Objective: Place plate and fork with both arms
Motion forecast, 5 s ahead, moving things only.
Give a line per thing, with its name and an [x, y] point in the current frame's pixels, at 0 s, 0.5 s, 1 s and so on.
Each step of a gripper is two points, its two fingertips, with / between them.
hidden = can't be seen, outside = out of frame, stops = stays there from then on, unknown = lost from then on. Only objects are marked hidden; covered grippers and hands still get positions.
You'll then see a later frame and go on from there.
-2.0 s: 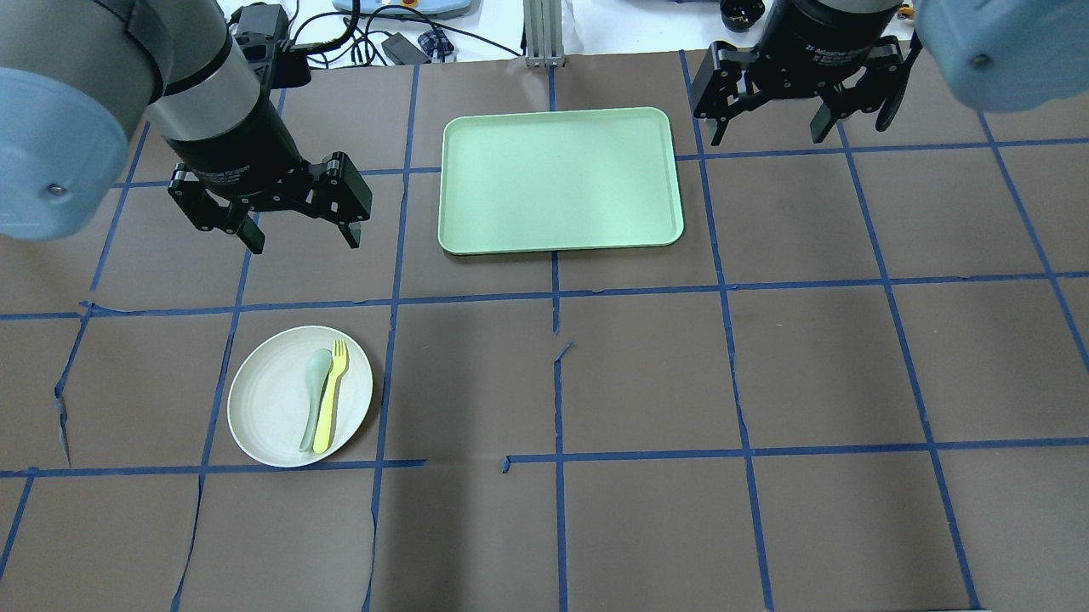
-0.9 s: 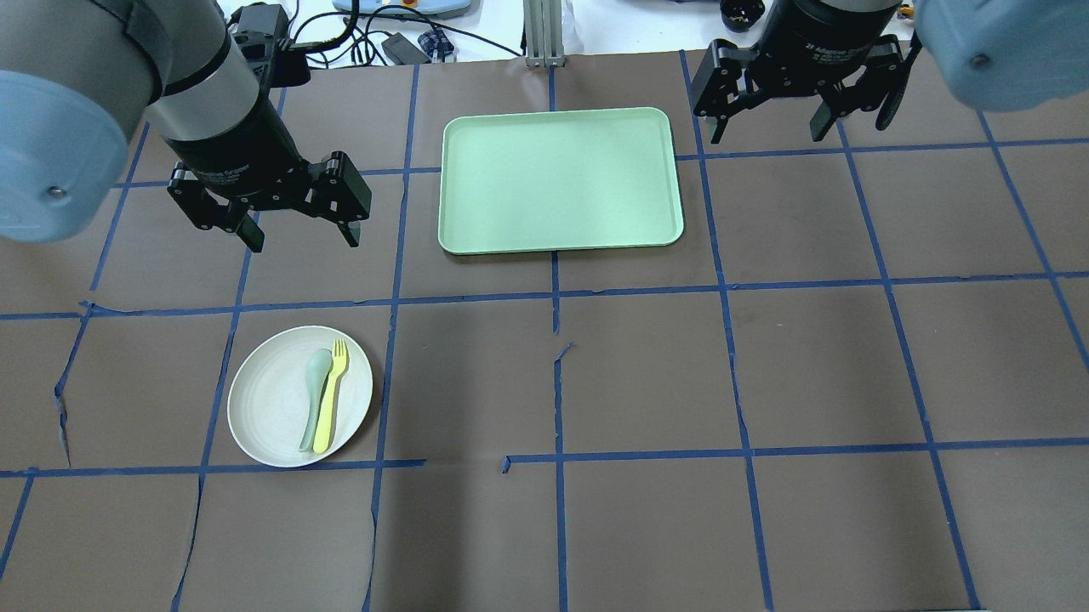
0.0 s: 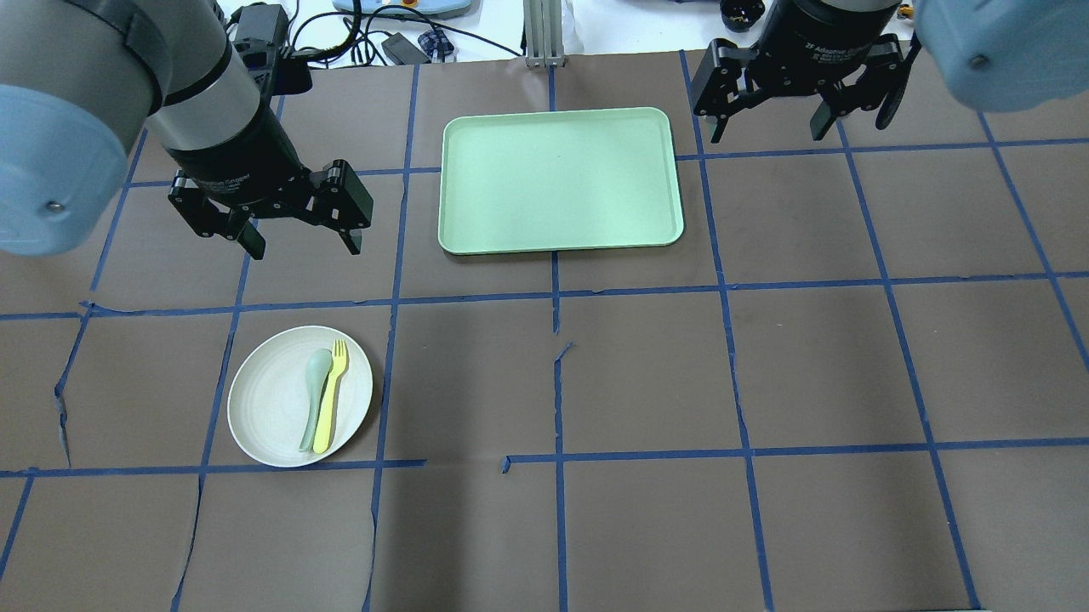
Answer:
white round plate: [299, 396] [299, 396] [299, 396] [299, 396] [299, 396] [299, 396] [299, 396] [299, 396] [299, 396] [299, 392] [300, 374]
pale green spoon: [315, 396] [315, 396] [315, 396] [315, 396] [315, 396] [315, 396] [315, 396] [315, 396] [315, 396] [314, 392] [314, 374]
robot's left gripper: [266, 252]/[354, 247] [266, 249]/[353, 246] [265, 246]/[351, 244] [202, 250]/[284, 241] [139, 301]/[212, 288] [138, 363]/[200, 349] [179, 401]/[233, 386] [203, 408]/[250, 394] [218, 419]/[259, 405] [237, 415]/[246, 413] [236, 392]/[240, 390]

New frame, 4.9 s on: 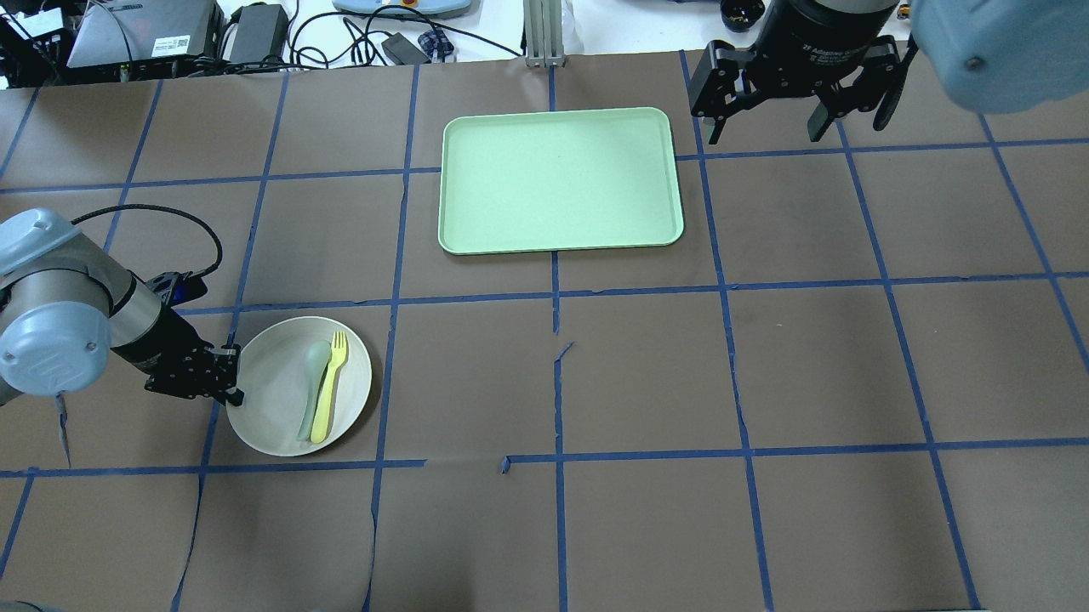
white round plate: [299, 386] [301, 343] [315, 294] [355, 228] [413, 165] [470, 159] [527, 153] [548, 157] [557, 166] stops
yellow plastic fork: [328, 388] [331, 347] [345, 299] [384, 233] [441, 170] [495, 164] [549, 158] [569, 162] [579, 172] stops
pale green spoon: [313, 386] [315, 344] [328, 296] [368, 233] [424, 173] [478, 167] [532, 161] [554, 165] [562, 176] stops
robot's left gripper: [235, 401]/[240, 400] [236, 360]/[239, 359] [237, 313]/[240, 312] [264, 241]/[267, 240] [352, 181]/[354, 180] [436, 153]/[438, 152] [476, 165]/[478, 164] [485, 170]/[488, 170] [496, 179]/[498, 178] [497, 180]/[510, 175] [438, 155]/[490, 137]
robot's right gripper: [715, 135]/[808, 133] [715, 134]/[808, 132] [715, 134]/[808, 132] [716, 134]/[809, 132] [717, 134]/[810, 132] [717, 134]/[810, 132] [717, 134]/[810, 132] [717, 134]/[810, 132] [717, 134]/[810, 132] [715, 136]/[807, 134] [681, 124]/[762, 123]

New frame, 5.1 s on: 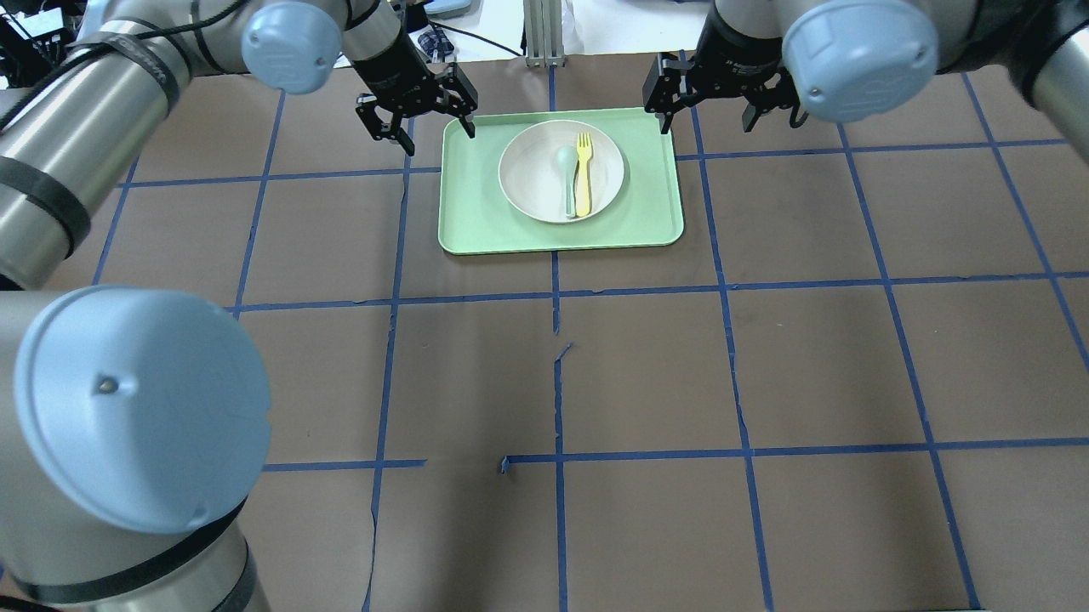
yellow plastic fork: [584, 175] [584, 175] [584, 175] [584, 175] [584, 175] [584, 175] [584, 175] [585, 174] [585, 171] [602, 171] [625, 173]
robot's left gripper: [409, 152]/[465, 135] [309, 164]/[382, 154] [270, 204]/[353, 194] [273, 244]/[354, 236] [255, 257]/[341, 243] [260, 261]/[344, 245] [264, 266]/[347, 250] [269, 281]/[351, 265] stops
robot's right gripper: [667, 125]/[743, 124] [622, 151]/[680, 150] [590, 153]/[628, 154] [586, 162]/[611, 163] [580, 169]/[605, 170] [582, 172]/[601, 173] [581, 174]/[601, 175] [579, 179]/[597, 180] [584, 180]/[590, 180] [593, 169]/[598, 169] [635, 170]/[640, 170]

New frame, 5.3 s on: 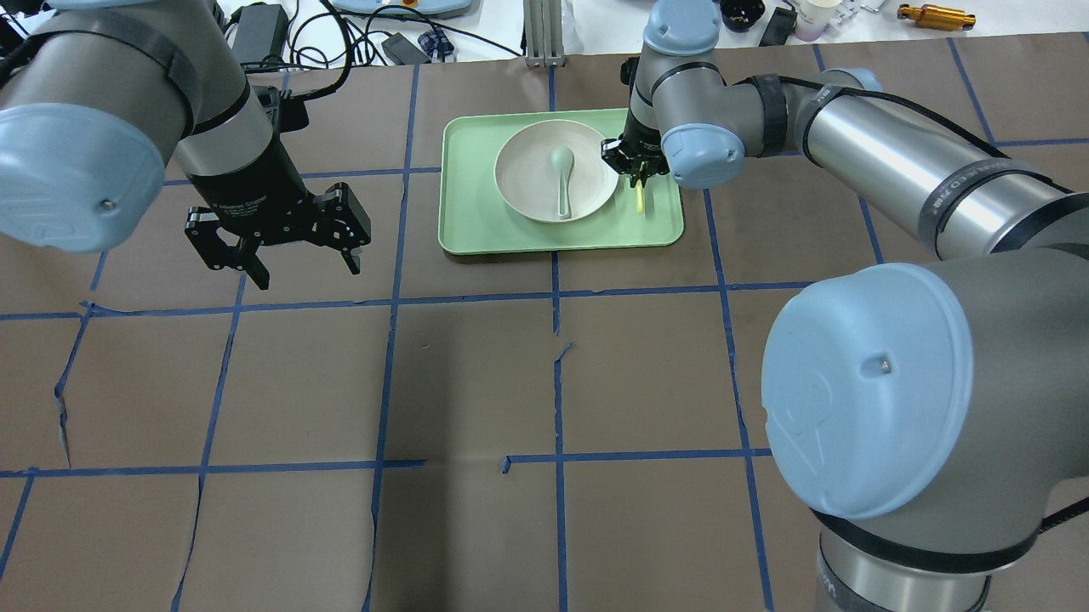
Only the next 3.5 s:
robot's right gripper: [637, 179]/[643, 179] [630, 180]/[653, 181] [624, 160]/[682, 161] [665, 134]/[736, 134] [711, 134]/[799, 136] [716, 149]/[807, 152] stops

